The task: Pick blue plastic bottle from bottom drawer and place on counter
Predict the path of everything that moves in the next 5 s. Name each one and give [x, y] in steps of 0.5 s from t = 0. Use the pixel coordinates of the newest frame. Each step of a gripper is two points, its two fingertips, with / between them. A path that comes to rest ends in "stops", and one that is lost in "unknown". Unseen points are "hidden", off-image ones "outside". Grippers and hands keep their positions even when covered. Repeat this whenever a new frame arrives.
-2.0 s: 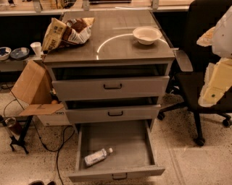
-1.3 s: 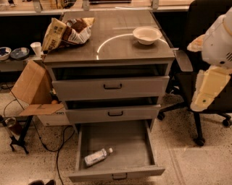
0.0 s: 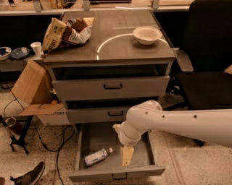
robot gripper with yellow fingers: [113, 126]/[125, 165] [112, 125]/[123, 164] [108, 121]/[118, 157] [99, 122]/[110, 153] [96, 129]/[107, 156] [95, 138]/[106, 164] [95, 144]/[104, 169] [97, 141]/[103, 167] [99, 137]/[104, 165] [98, 138]/[103, 165] [96, 139]/[102, 165]

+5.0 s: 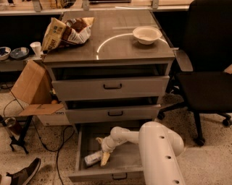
clear plastic bottle with blue label: [98, 157] [98, 157] [97, 156] [99, 154] [102, 152] [110, 144] [115, 136] [113, 119] [108, 100] [101, 74] [94, 48]
robot gripper with yellow fingers: [96, 139]/[102, 165] [95, 142]/[100, 164] [95, 147]/[98, 161] [97, 148]/[99, 160] [100, 146]/[102, 156] [106, 138]/[110, 149] [112, 130]/[115, 143] [109, 112]/[112, 127] [104, 93]/[107, 109] [97, 65]/[102, 83] [90, 36]/[97, 56]

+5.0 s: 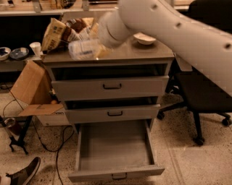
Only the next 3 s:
clear plastic bottle with blue label: [94, 48] [96, 32] [97, 27] [100, 26] [110, 30] [117, 33] [119, 33]
robot gripper with yellow fingers: [90, 36]/[97, 56] [93, 22]/[98, 39] [94, 19]/[98, 34] [99, 20]/[101, 32] [109, 24]/[110, 36] [117, 27]/[117, 39] [118, 26]/[117, 39]

